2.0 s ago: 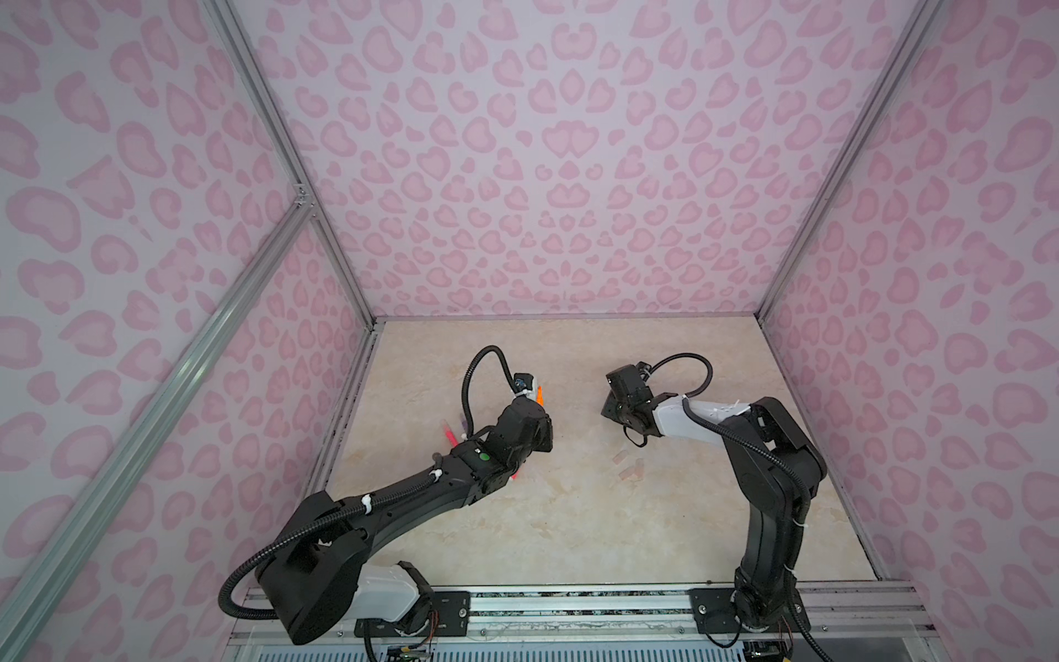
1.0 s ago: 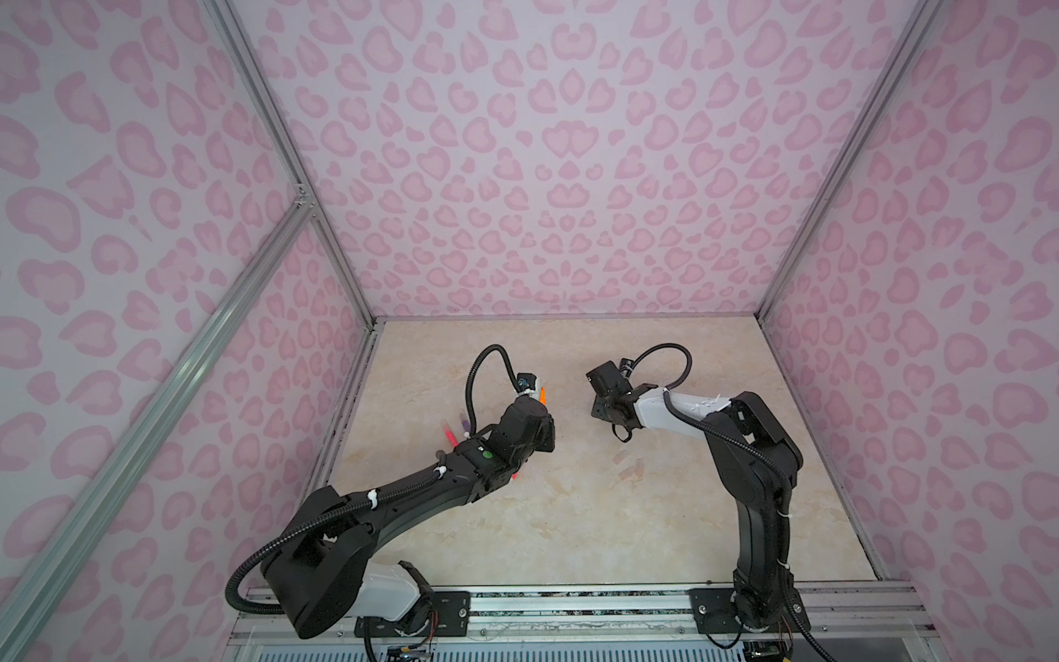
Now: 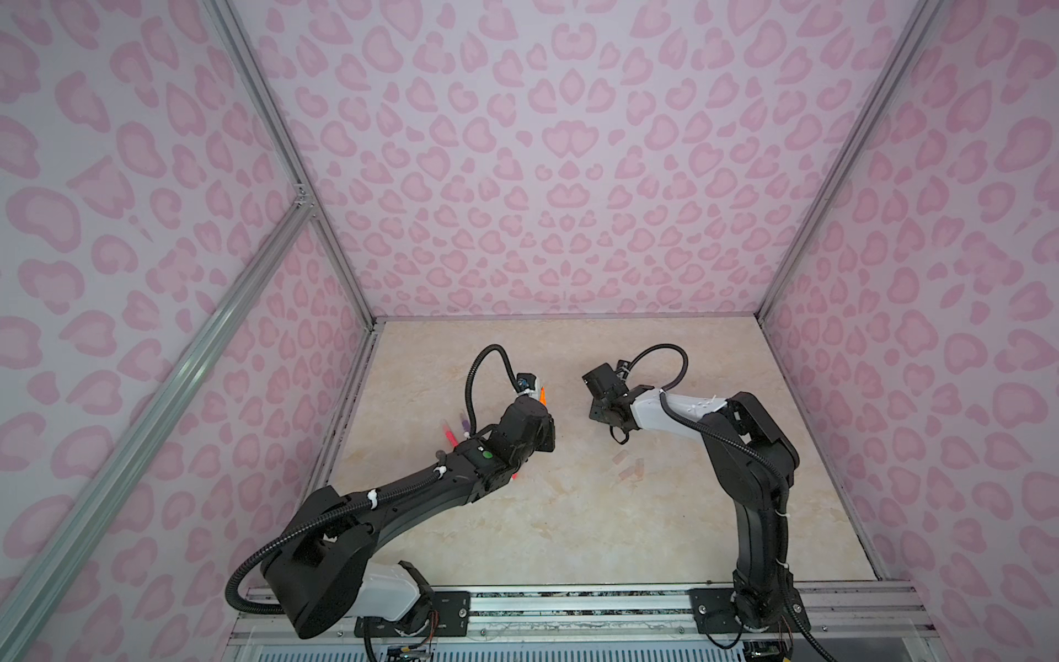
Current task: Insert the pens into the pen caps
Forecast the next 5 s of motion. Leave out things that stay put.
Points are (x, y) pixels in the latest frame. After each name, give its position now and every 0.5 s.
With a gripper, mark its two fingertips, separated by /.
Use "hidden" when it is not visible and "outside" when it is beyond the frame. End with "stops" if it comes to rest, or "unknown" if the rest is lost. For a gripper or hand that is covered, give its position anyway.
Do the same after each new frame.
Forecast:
orange pen: (539, 409) (539, 409) (549, 412) (572, 419) (596, 427) (601, 432) (596, 425) stops
robot's left gripper: (542, 415)/(546, 416) (542, 415)/(546, 416) (544, 415)/(549, 416) (569, 423)/(573, 424) (596, 434)/(600, 436) (603, 434)/(606, 436) (597, 430)/(600, 432) stops
robot's right gripper: (604, 407)/(616, 410) (605, 408)/(612, 410) (608, 409)/(612, 410) (626, 388)/(630, 390) (635, 377)/(639, 378) (620, 371)/(623, 373) (608, 380)/(612, 381) (603, 386)/(607, 387) (595, 385)/(598, 386) stops

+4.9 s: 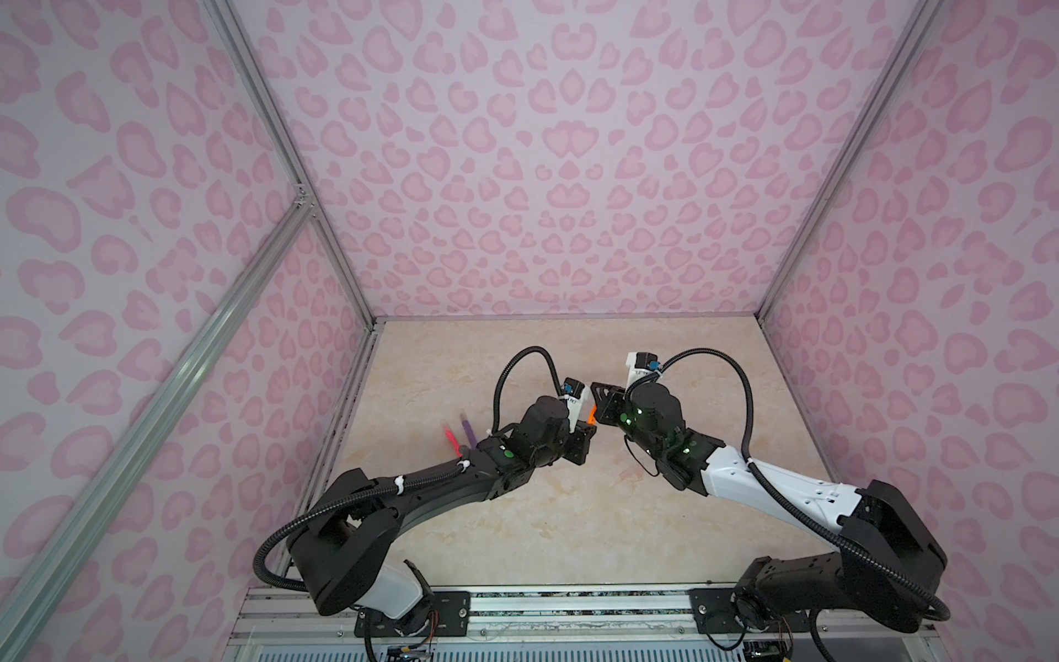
robot's right gripper: (592, 385)/(596, 386) (588, 387)/(592, 387) (581, 390)/(585, 390) (575, 394)/(578, 393) (584, 405)/(587, 404) (588, 404)/(590, 403) (587, 409)/(590, 408) (588, 414)/(590, 412) (590, 422)/(600, 407) (598, 396)/(614, 391) (586, 398)/(597, 396)

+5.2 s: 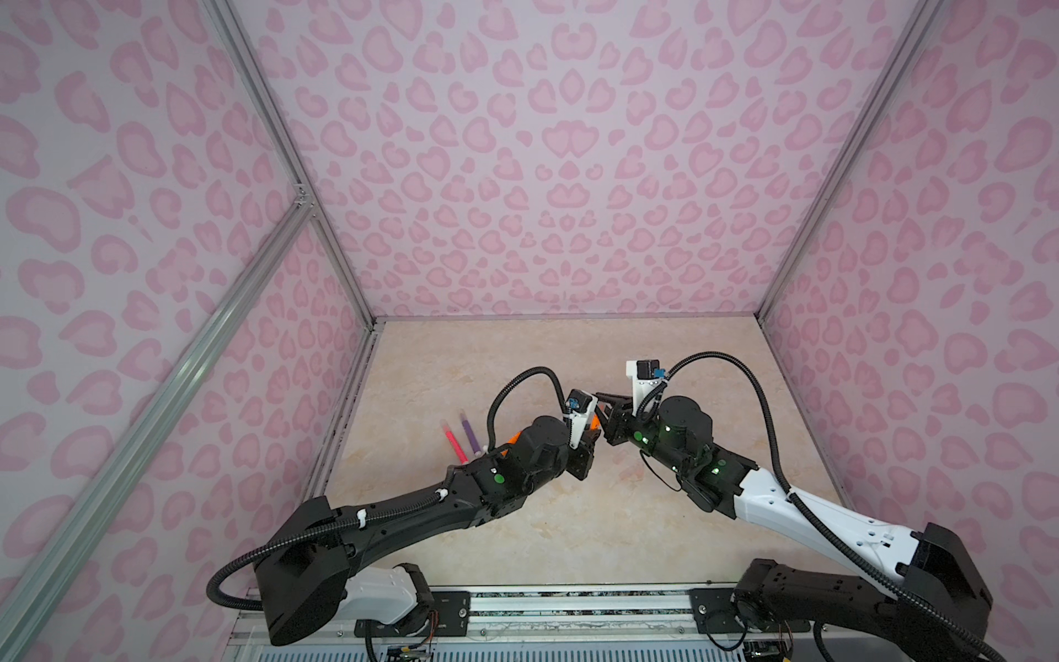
orange pen: (592, 430) (584, 437) (584, 459) (584, 464) (579, 465) (579, 469) (584, 472) (587, 468) (580, 451) (564, 419) hidden
translucent pen cap: (597, 402) (588, 410) (585, 427) (588, 431) (586, 433) (586, 437) (589, 439) (592, 435) (585, 423) (566, 396) hidden
robot's left gripper: (595, 429)/(599, 432) (579, 434)/(582, 436) (587, 455)/(590, 457) (587, 457)/(590, 460) (578, 456)/(582, 459) (580, 465)/(583, 467) (587, 465)/(589, 468) (590, 460)/(593, 463) (586, 457)/(590, 460) (559, 416)/(563, 416) (503, 416)/(507, 415)
robot's right gripper: (588, 398)/(593, 397) (573, 406)/(575, 405) (577, 426)/(580, 425) (580, 430)/(583, 429) (579, 432)/(583, 432) (577, 439)/(581, 439) (582, 438)/(585, 437) (586, 434)/(590, 434) (584, 434)/(589, 433) (588, 450)/(613, 448) (608, 447)/(633, 448)

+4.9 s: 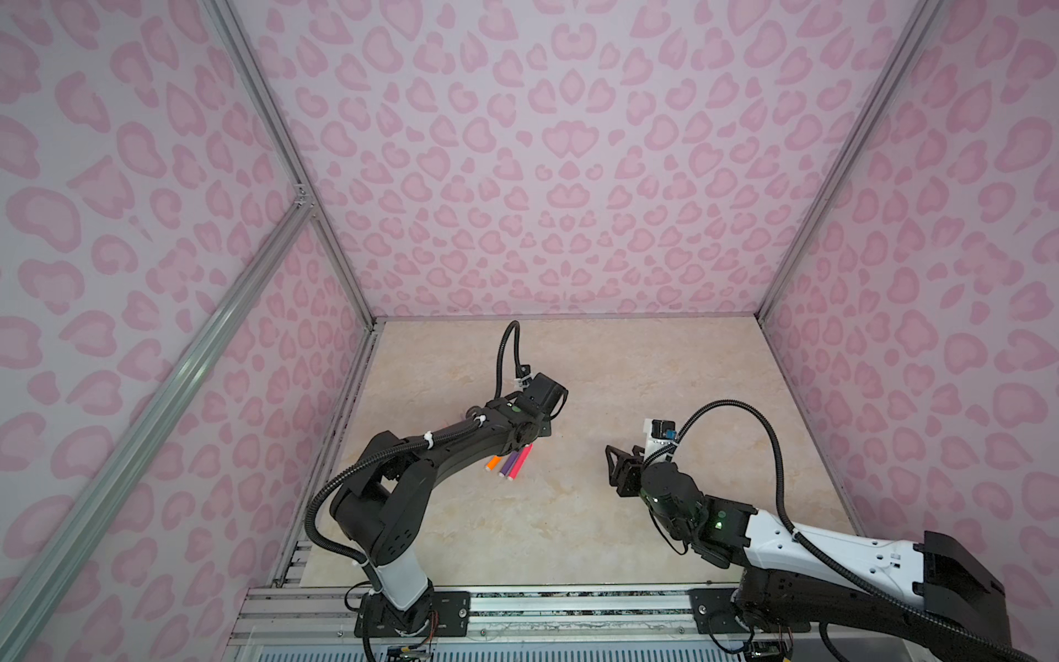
pink pen: (523, 457) (523, 457) (523, 457) (523, 457) (524, 457) (526, 458) (529, 457) (536, 458) (539, 467) (556, 465) (574, 432)
robot's left gripper: (524, 417)/(528, 417) (481, 426)/(485, 425) (480, 434)/(490, 431) (503, 420)/(519, 418) (510, 454)/(525, 457) (518, 457)/(531, 459) (531, 455)/(539, 457) (539, 454)/(542, 455) (541, 461)/(544, 461) (558, 460)/(561, 461) (575, 433)/(579, 434)
robot's right gripper: (608, 448)/(632, 448) (605, 447)/(629, 448) (600, 435)/(625, 437) (610, 362)/(637, 370) (636, 403)/(665, 409) (643, 421)/(671, 427) (640, 414)/(670, 418) (636, 416)/(665, 421) (645, 443)/(670, 448) (620, 439)/(642, 443) (615, 419)/(632, 427)

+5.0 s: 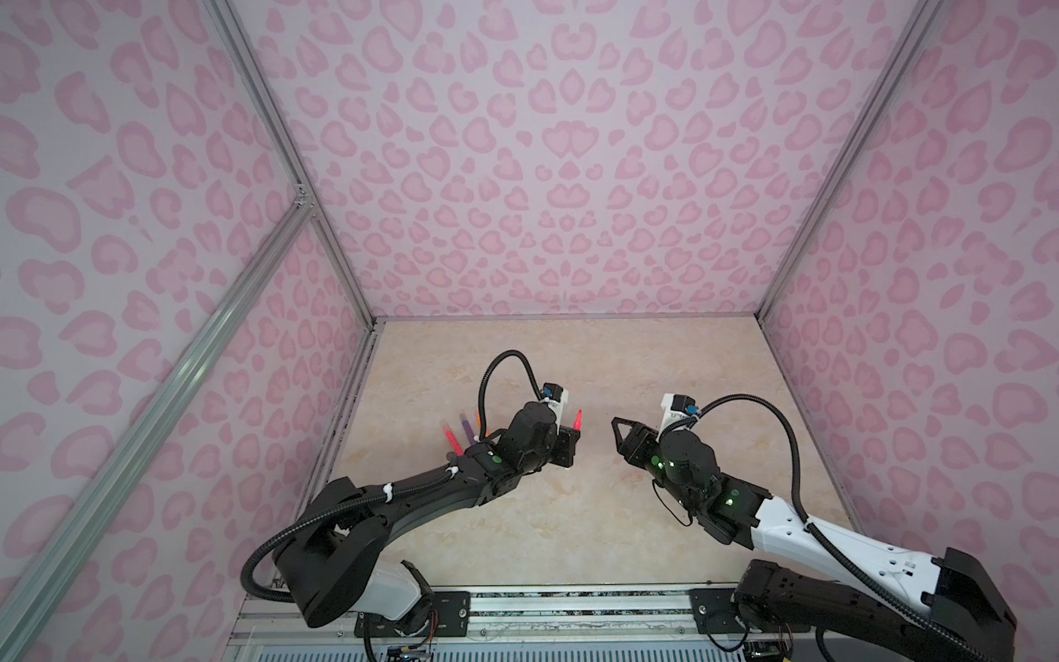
pink pen: (574, 432) (603, 452) (605, 457) (602, 458) (599, 458) (601, 455) (601, 452) (595, 448) (564, 435) (540, 426) (541, 427)
robot's left gripper: (575, 433)/(579, 433) (607, 448)/(609, 449) (609, 452)/(612, 454) (605, 451)/(608, 453) (602, 452)/(605, 453) (603, 453)/(609, 456) (605, 456)/(612, 460) (587, 443)/(591, 445) (538, 428)/(543, 428) stops
robot's right gripper: (615, 419)/(632, 427) (612, 429)/(630, 436) (605, 430)/(614, 434) (602, 433)/(608, 436) (602, 434)/(605, 435) (604, 437)/(607, 438) (605, 436)/(608, 438) (606, 434)/(619, 440) (628, 426)/(652, 433) (631, 460)/(652, 463) (639, 463)/(651, 465)

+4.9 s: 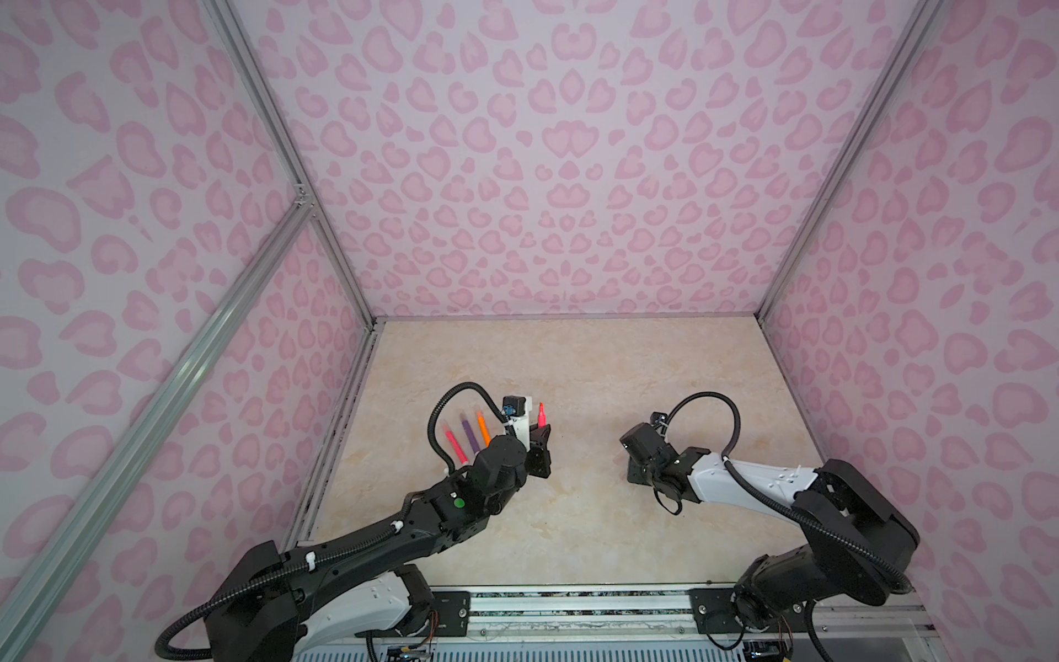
pink pen: (541, 427) (543, 427) (560, 429) (584, 436) hidden hidden hidden hidden hidden hidden (584, 445)
robot's left gripper: (544, 426)/(549, 427) (546, 427)/(551, 428) (554, 428)/(558, 429) (585, 436)/(589, 437) (613, 454)/(617, 456) (608, 456)/(612, 458) (609, 457)/(613, 460) (609, 458)/(613, 460) (607, 456)/(611, 458) (602, 452)/(606, 454) (585, 449)/(589, 451)
robot's right gripper: (638, 463)/(651, 465) (638, 462)/(647, 463) (647, 414)/(651, 415) (652, 415)/(655, 416) (632, 414)/(635, 415) (628, 417)/(631, 419) (633, 417)/(636, 418) (618, 417)/(621, 418) (615, 418)/(618, 419) (609, 420)/(612, 421) (590, 418)/(592, 419)

